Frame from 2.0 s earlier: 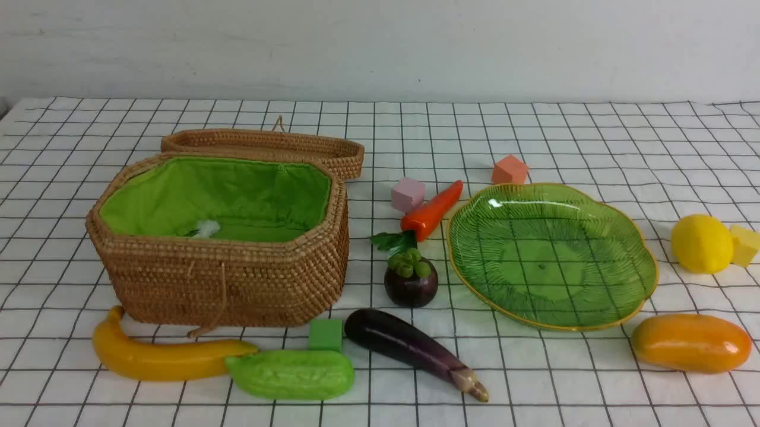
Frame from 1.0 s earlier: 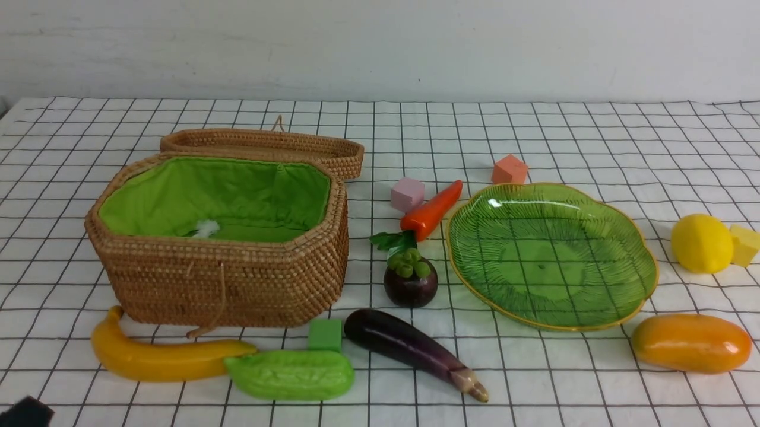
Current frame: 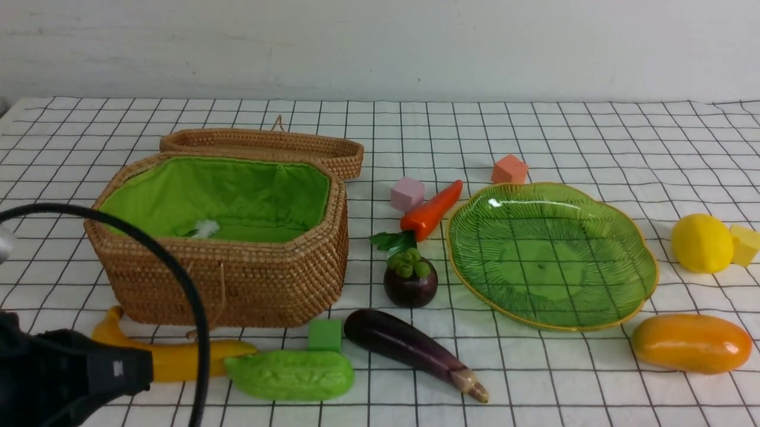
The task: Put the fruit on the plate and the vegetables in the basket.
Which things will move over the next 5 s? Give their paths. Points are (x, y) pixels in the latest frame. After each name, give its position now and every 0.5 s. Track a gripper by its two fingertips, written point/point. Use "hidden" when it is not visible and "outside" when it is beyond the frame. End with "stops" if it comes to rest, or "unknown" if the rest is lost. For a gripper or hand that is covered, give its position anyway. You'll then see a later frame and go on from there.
yellow banana: (170, 355) (170, 355) (170, 355) (170, 355) (169, 355) (164, 354) (148, 349) (196, 328) (506, 240) (539, 251) (547, 258)
robot's left gripper: (145, 372)/(145, 372) (162, 351)/(162, 351) (194, 322)/(194, 322) (162, 346)/(162, 346) (172, 341)/(174, 377) (176, 360)/(171, 402) (149, 370)/(148, 400) (217, 329)/(229, 363) (518, 234)/(533, 261) (574, 237)/(588, 260) (551, 218)/(587, 259)

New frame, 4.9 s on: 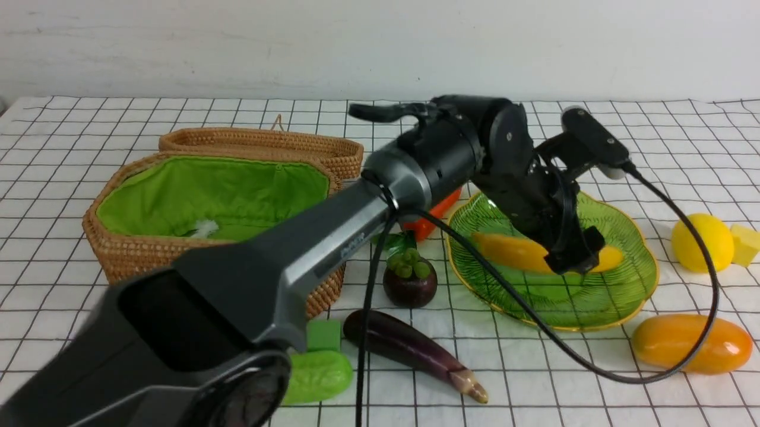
green bitter gourd: (289, 377) (289, 377) (289, 377) (291, 380) (290, 371) (238, 272) (196, 193) hidden hidden (248, 230) (248, 230)
purple eggplant: (413, 350) (413, 350) (413, 350) (413, 350) (413, 350) (413, 350) (413, 350) (413, 350) (413, 350) (412, 347) (407, 276)
robot's left gripper: (558, 219)/(594, 264) (427, 216)/(427, 216) (289, 379)/(307, 423) (296, 360)/(316, 411) (291, 374)/(307, 418) (187, 160)/(206, 205) (183, 150)/(209, 213) (292, 218)/(299, 224) (441, 354)/(442, 392) (443, 344)/(438, 376) (501, 317)/(493, 353)

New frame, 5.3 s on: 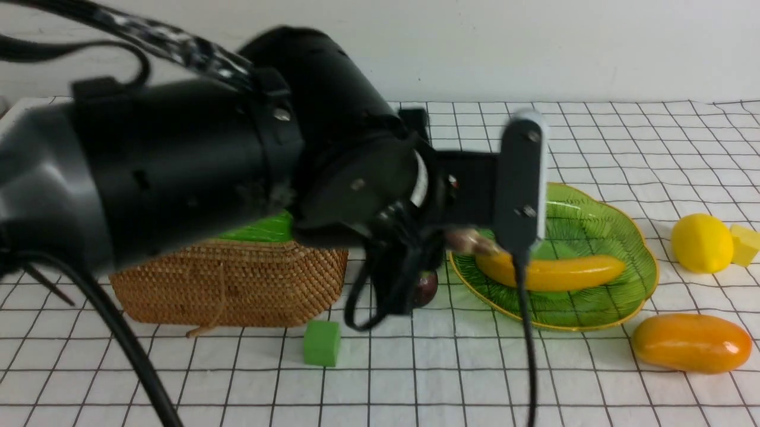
purple eggplant: (404, 223) (268, 220) hidden hidden hidden hidden hidden hidden hidden hidden hidden
dark purple mangosteen: (411, 280) (411, 280) (411, 280) (411, 280) (411, 280) (409, 282) (406, 286) (417, 263) (490, 183) (549, 212) (521, 214)
robot's left gripper: (427, 213)/(426, 251) (239, 160)/(247, 191) (238, 150)/(271, 199) (209, 141)/(209, 141) (115, 296)/(115, 296) (110, 308)/(110, 308) (111, 323)/(111, 323) (112, 331)/(112, 331) (114, 331)/(114, 331) (120, 335)/(120, 335) (113, 278)/(113, 278)
robot's right gripper: outside outside outside (662, 289)/(681, 284) (417, 264)/(438, 246) (379, 294)/(418, 257) (387, 304)/(423, 277) (387, 296)/(421, 271) (488, 161)/(536, 148) (537, 225)/(589, 226) (476, 175)/(516, 184)

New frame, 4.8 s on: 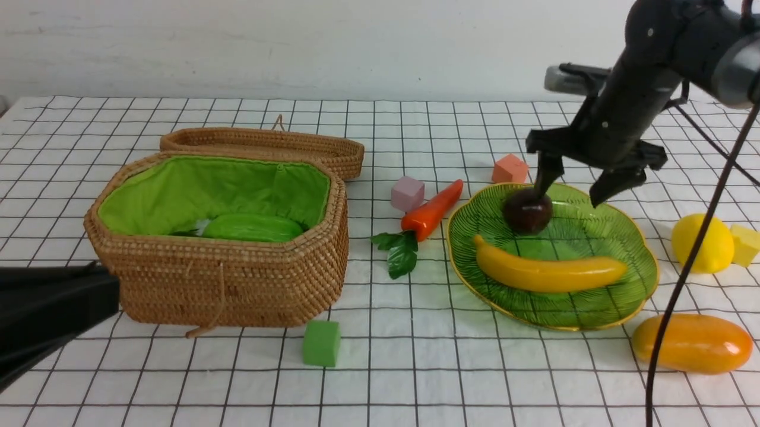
dark purple mangosteen: (527, 211) (512, 219) (516, 219) (521, 218) stops
carrot with green leaves: (425, 219) (425, 219) (419, 218) (412, 216) (410, 214) (412, 208) (413, 185) (414, 152) (285, 173) (240, 190) (240, 180)
robot's left gripper: (115, 290)/(115, 290) (118, 295)/(118, 295) (123, 308)/(123, 308) (123, 305)/(123, 305) (123, 304)/(123, 304) (122, 303)/(124, 305) (124, 304)/(127, 306) (121, 301)/(123, 304) outside outside outside
robot's right gripper: (537, 194)/(587, 199) (392, 178)/(433, 188) (395, 206)/(437, 217) (387, 219)/(427, 231) (380, 221)/(418, 234) (387, 224)/(412, 232) (400, 216)/(427, 222) (391, 161)/(419, 167) (260, 139)/(278, 113) (287, 244)/(294, 212) (277, 215)/(286, 184)

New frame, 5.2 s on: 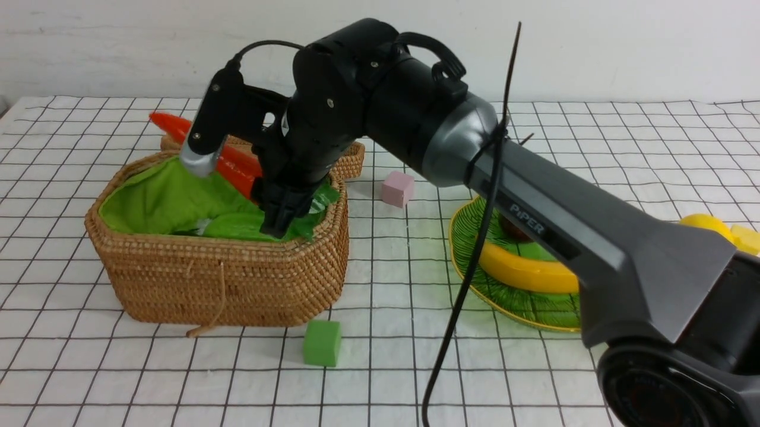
carrot with green leaves: (237, 170) (226, 229) stops
orange mango: hidden (691, 343) (691, 343) (691, 343) (693, 344) (704, 347) (673, 302) (616, 223) (585, 224) (582, 224) (579, 224)
robot's left gripper: outside outside (112, 321)/(116, 326) (159, 322)/(162, 328) (161, 336)/(164, 341) (160, 346)/(163, 352) (161, 340)/(165, 346) (159, 321)/(163, 327) (158, 313)/(163, 320) (138, 220)/(144, 226) (139, 221)/(144, 227)
robot's right gripper: (270, 207)/(281, 171) (292, 188)/(312, 149) (519, 35)/(521, 34) outside (671, 330)/(699, 294) (671, 373)/(685, 336) (647, 315)/(686, 302) (574, 204)/(615, 199) (570, 196)/(617, 194) (690, 209)/(735, 214) (669, 230)/(724, 235)

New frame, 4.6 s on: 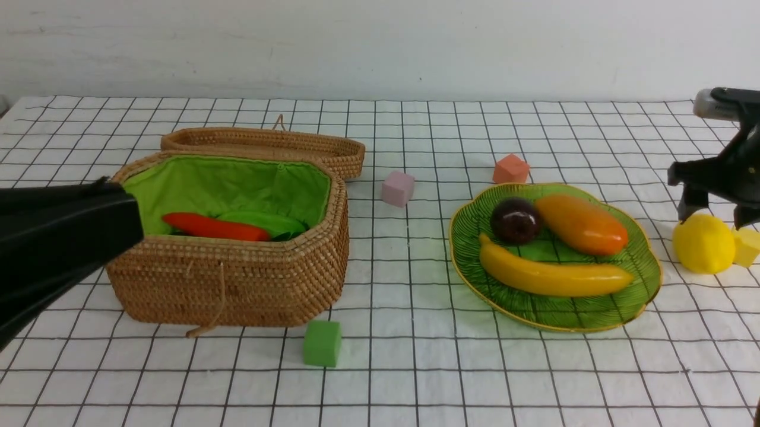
yellow banana: (552, 273) (552, 273) (552, 273) (552, 273) (552, 273) (551, 270) (547, 261) stops
yellow lemon: (703, 243) (699, 240) (702, 241) (705, 242) (651, 247) (592, 261) (561, 286) (533, 285) stops
robot's left gripper: (135, 210)/(140, 216) (139, 222)/(144, 227) (143, 232)/(148, 238) (145, 236)/(150, 242) (147, 243)/(153, 250) (158, 287)/(164, 296) (161, 299)/(167, 310) (126, 267)/(126, 267) (62, 375)/(62, 375) (108, 417)/(108, 417) (109, 419)/(109, 419)
robot's right gripper: (682, 214)/(734, 219) (669, 228)/(722, 233) (655, 239)/(705, 244) (657, 245)/(706, 251) (608, 221)/(661, 219) (541, 253)/(587, 239) (531, 242)/(580, 225) (642, 200)/(665, 195) outside outside outside

